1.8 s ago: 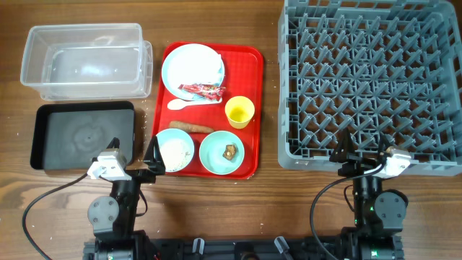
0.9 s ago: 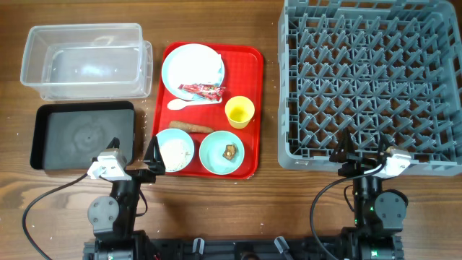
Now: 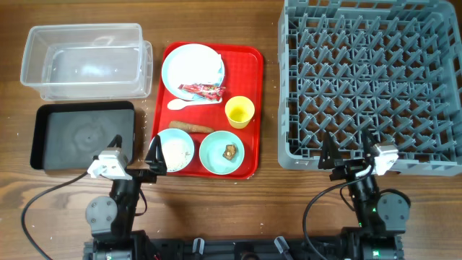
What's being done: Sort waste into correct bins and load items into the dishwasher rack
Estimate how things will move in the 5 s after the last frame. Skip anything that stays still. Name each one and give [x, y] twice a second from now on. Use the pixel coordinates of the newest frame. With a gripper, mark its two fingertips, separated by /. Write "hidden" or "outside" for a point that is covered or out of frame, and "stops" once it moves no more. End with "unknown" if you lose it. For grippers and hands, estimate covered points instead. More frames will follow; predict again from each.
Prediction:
crumpled white napkin: [196, 67] [196, 67] [196, 67] [196, 67] [197, 68] [197, 69] [197, 70] [195, 56] [167, 31] [111, 38] [96, 49]
red snack wrapper: [203, 91] [203, 91] [203, 91] [203, 91] [203, 91] [203, 92] [203, 93] [199, 101] [194, 113] stops
robot's left gripper: [119, 136]/[155, 135] [118, 84]/[157, 87] [147, 36]/[183, 37] [160, 48]/[194, 45] [183, 63]/[207, 79] [188, 70]/[205, 85] [195, 83]/[195, 83] [196, 65]/[196, 65] [170, 31]/[170, 31] [100, 34]/[100, 34] [98, 45]/[99, 44]
robot's right gripper: [327, 132]/[362, 128] [330, 99]/[370, 94] [329, 75]/[369, 71] [323, 75]/[359, 77] [323, 75]/[359, 77] [323, 74]/[359, 77] [323, 75]/[359, 77] [323, 74]/[359, 77] [323, 74]/[359, 77] [323, 74]/[358, 77] [320, 73]/[355, 78]

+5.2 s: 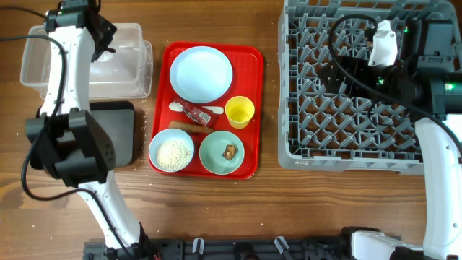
crumpled white napkin: [100, 52] [118, 73] [118, 73] [118, 73] hidden hidden hidden [118, 73] stops
red snack wrapper: [194, 113] [194, 113] [194, 113] [192, 110] [180, 95] [168, 79] [160, 70] hidden [101, 52] stops
robot's left gripper: [99, 46]/[101, 43] [96, 63]/[121, 41] [139, 89]/[173, 70] [177, 117]/[204, 107] [187, 119]/[199, 115] [191, 105]/[191, 105] [109, 39]/[109, 38] [93, 60]/[116, 35] [183, 81]/[215, 81] [215, 103]/[235, 109] [226, 103]/[226, 103]

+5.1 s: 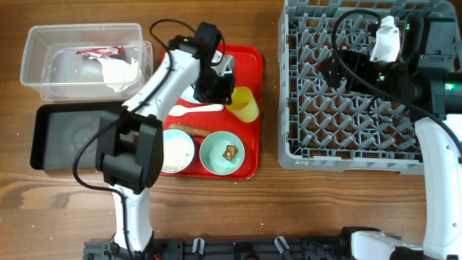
yellow cup: [243, 104] [248, 64] [245, 59] [242, 63] [248, 38] [250, 31] [254, 26] [258, 22] [301, 45] [336, 70] [338, 98]
robot's left gripper: [231, 102]/[232, 102] [239, 70]/[239, 70] [240, 66]/[240, 66] [238, 65]/[238, 65] [242, 42]/[242, 42] [246, 35]/[246, 35] [246, 35]/[246, 35] [251, 41]/[251, 33] [243, 37]/[243, 29] [213, 21]/[219, 10] [150, 39]/[179, 33]
robot's right gripper: [321, 66]/[355, 73] [281, 57]/[299, 55] [251, 59]/[267, 51] [246, 61]/[257, 54] [284, 34]/[294, 33] [262, 37]/[266, 33] [254, 35]/[260, 32] [264, 31]/[269, 28] [306, 46]/[317, 53] [334, 73]/[357, 80] [333, 89]/[357, 96]

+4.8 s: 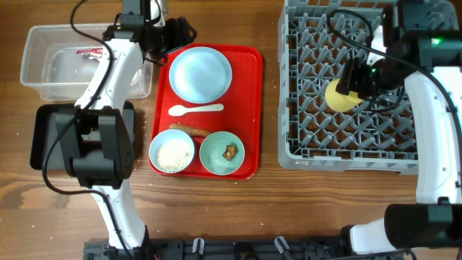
yellow cup: [344, 95] [328, 102] [331, 116] [329, 124] stops
light blue bowl: [172, 150] [172, 150] [172, 150] [172, 150] [172, 150] [172, 150] [172, 150] [172, 150] [170, 148] [161, 134] [111, 123]
brown carrot: [190, 130] [190, 130] [190, 130] [190, 130] [190, 130] [190, 130] [190, 130] [190, 130] hidden [196, 120] [196, 120]
white rice: [173, 155] [173, 155] [173, 155] [173, 155] [173, 155] [173, 155] [173, 155] [173, 155] [172, 152] [164, 138] [109, 128]
robot's left gripper: [174, 44]/[195, 34] [146, 42]/[182, 40] [144, 47]/[182, 46] [145, 53]/[183, 53] [154, 74]/[190, 70] [162, 109]/[195, 103] [166, 107]/[196, 99] [180, 139]/[206, 133] [189, 140]/[191, 140] [183, 134]/[183, 134] [118, 112]/[118, 112]
robot's right gripper: [338, 89]/[363, 96] [322, 95]/[345, 100] [321, 110]/[344, 114] [319, 86]/[354, 94] [263, 70]/[292, 71] [257, 71]/[287, 71] [251, 82]/[280, 81] [255, 77]/[284, 77] stops

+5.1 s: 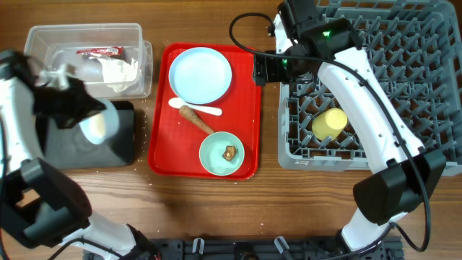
light blue bowl: [99, 121] [87, 110] [80, 100] [68, 103] [79, 96] [151, 62] [187, 58] hidden [191, 64] stops
green bowl: [222, 152] [222, 152] [222, 152] [222, 152] [222, 152] [222, 152] [222, 152] [222, 152] [222, 152] [220, 148] [217, 140]
brown food scrap: [230, 152] [230, 152] [230, 152] [230, 152] [230, 152] [230, 152] [230, 152] [230, 152] [230, 152] [224, 150] [214, 147]
white rice: [95, 126] [83, 132] [90, 139] stops
robot's left gripper: [105, 108]/[105, 108] [71, 99]/[71, 99] [71, 90]/[71, 90] [53, 97]/[53, 97] [52, 96]/[52, 96] [153, 44]/[153, 44] [205, 66]/[205, 66] [193, 77]/[214, 82] [234, 134]/[254, 138] [238, 150]/[245, 151] [239, 143]/[240, 143]
robot's right gripper: [254, 77]/[285, 76] [254, 77]/[285, 76] [255, 80]/[286, 78] [255, 81]/[286, 80] [256, 82]/[287, 81] [254, 79]/[286, 78] [262, 78]/[294, 78] [296, 59]/[330, 67] [315, 58]/[349, 68] stops

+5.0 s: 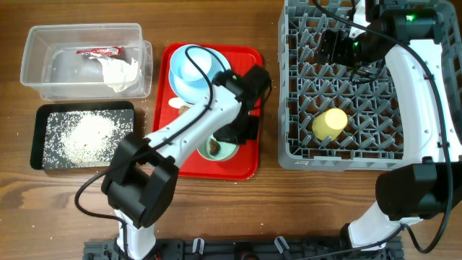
green bowl: [217, 140] [144, 123] [98, 107] [90, 97] [107, 97] [172, 125] [190, 140] stops
brown food scrap: [214, 147] [141, 130] hidden hidden [89, 133] [89, 133] [89, 133] hidden [89, 133] stops
robot's left gripper: [239, 143]/[240, 143] [143, 94]/[143, 94] [96, 101]/[96, 101] [76, 90]/[76, 90] [115, 82]/[115, 82] [193, 125]/[193, 125] [199, 142]/[216, 144] [170, 88]/[198, 85] [116, 83]/[141, 70] [108, 78]/[142, 60] [84, 80]/[116, 58]
robot's right gripper: [315, 58]/[349, 68] [315, 58]/[350, 68] [315, 58]/[350, 68] [315, 57]/[350, 68] [315, 57]/[350, 68] [315, 56]/[349, 67] [314, 56]/[350, 67] [285, 57]/[320, 64] [211, 95]/[244, 90] [203, 127]/[222, 124] [213, 133]/[219, 132]

